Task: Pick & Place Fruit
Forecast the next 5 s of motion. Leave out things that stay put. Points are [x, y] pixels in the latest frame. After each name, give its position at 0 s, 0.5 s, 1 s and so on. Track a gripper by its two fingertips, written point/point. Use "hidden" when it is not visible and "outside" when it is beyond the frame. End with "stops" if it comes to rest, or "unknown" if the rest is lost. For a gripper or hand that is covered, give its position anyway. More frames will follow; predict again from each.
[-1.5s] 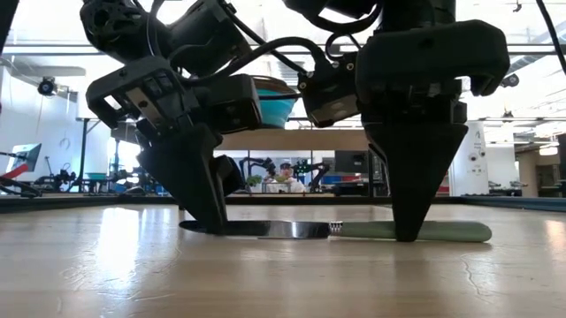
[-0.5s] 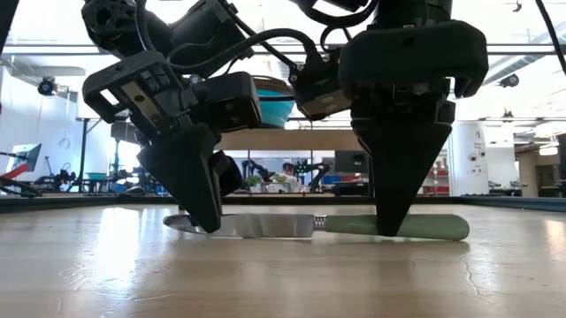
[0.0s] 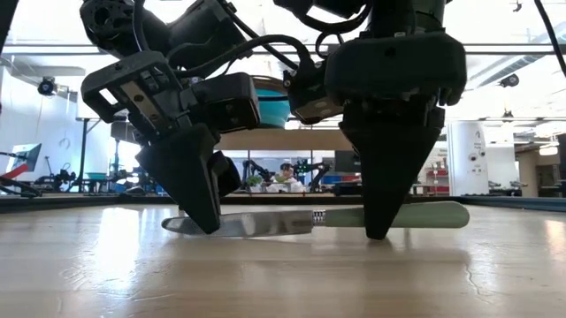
green-handled table knife: [316, 220] [291, 184] [267, 148] [246, 115] [237, 92] [228, 70] [231, 69] [234, 68] [238, 66] [246, 69] [260, 77]
robot's left gripper: [200, 247]/[200, 247] [198, 223]/[198, 223] [190, 165]/[190, 165] [174, 120]/[174, 120] [159, 93]/[159, 93] [174, 66]/[174, 66] [178, 65]/[178, 65] [181, 65]/[181, 65] [189, 65]/[189, 65] [190, 66]/[190, 66] [200, 68]/[196, 65]
robot's right gripper: [369, 241]/[372, 237] [347, 181]/[354, 189] [326, 78]/[332, 95] [313, 43]/[317, 55] [311, 36]/[313, 44] [307, 46]/[306, 60] [281, 45]/[280, 58] [277, 67]/[279, 77] [281, 72]/[282, 77] [283, 75]/[283, 76] [293, 81]/[293, 82]

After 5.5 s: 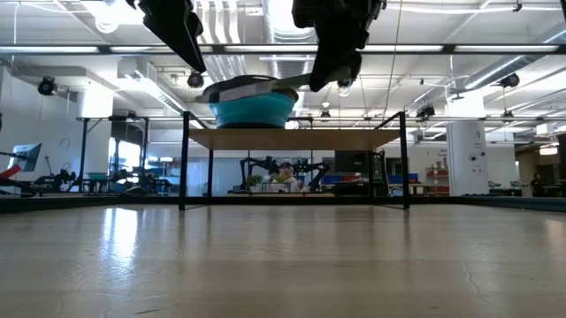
green-handled table knife: [273, 86] [301, 93] [335, 91] [346, 68] [343, 62] [345, 53] [354, 61] [355, 82] [343, 105] [331, 108] [328, 105]
robot's left gripper: [202, 71]/[197, 66] [200, 60]/[195, 56] [196, 51]/[192, 46] [196, 51]/[192, 47] [194, 45]/[190, 42] [192, 45]/[188, 43] [192, 54]/[186, 53] [184, 61]/[177, 61] [175, 41]/[168, 39] [171, 56]/[163, 56] [171, 54]/[163, 54]
robot's right gripper: [311, 87]/[311, 88] [340, 92]/[340, 93] [375, 93]/[375, 94] [367, 70]/[368, 73] [352, 63]/[353, 65] [348, 55]/[349, 58] [350, 60]/[351, 62] [348, 86]/[350, 88] [337, 109]/[338, 110] [323, 107]/[324, 109] [322, 109]/[324, 110]

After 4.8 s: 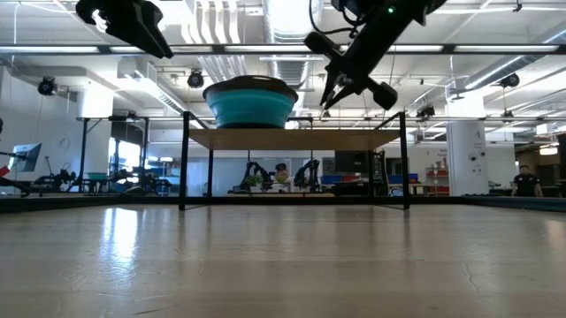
green-handled table knife: [328, 102] [329, 109] [332, 113] [334, 116] [335, 118] [337, 120] [336, 121] stops
robot's right gripper: [323, 106]/[324, 108] [323, 116]/[325, 117] [328, 122]/[330, 123] [329, 126]/[331, 127] [332, 129]/[334, 130] [332, 131]/[334, 132] [333, 132]/[335, 133] [332, 132]/[335, 134] [330, 131]/[337, 135] [334, 131]/[338, 133] [333, 127]/[341, 132]

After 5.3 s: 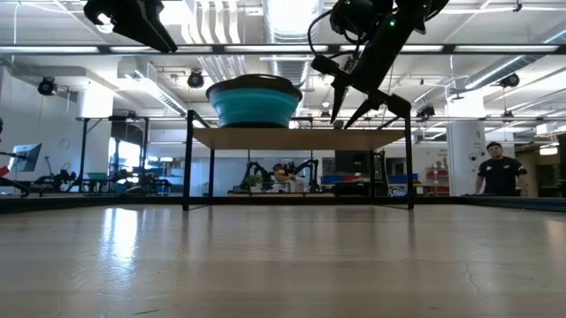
robot's left gripper: [175, 49]/[168, 50] [175, 49]/[168, 50] [173, 51]/[166, 53] [173, 51]/[167, 53] [173, 51]/[167, 53] [173, 51]/[167, 53] [172, 52]/[165, 54] [154, 47]/[150, 45] [132, 54]/[132, 54] [127, 52]/[127, 52] [143, 52]/[143, 52]
robot's right gripper: [332, 124]/[342, 130] [336, 117]/[342, 121] [330, 97]/[331, 98] [340, 116]/[340, 116] [342, 120]/[342, 120] [340, 119]/[340, 119] [334, 107]/[334, 107] [302, 49]/[302, 49] [308, 38]/[308, 38] [349, 6]/[349, 6] outside

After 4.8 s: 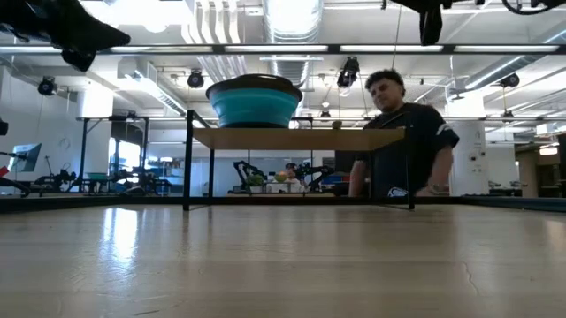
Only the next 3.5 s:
robot's left gripper: [136, 51]/[135, 51] [151, 57]/[151, 56] [156, 77]/[156, 77] [156, 101]/[155, 101] stops
robot's right gripper: outside [393, 6]/[393, 6] [414, 11]/[414, 11] [426, 26]/[426, 26] [434, 29]/[434, 30] [432, 37]/[432, 37] stops

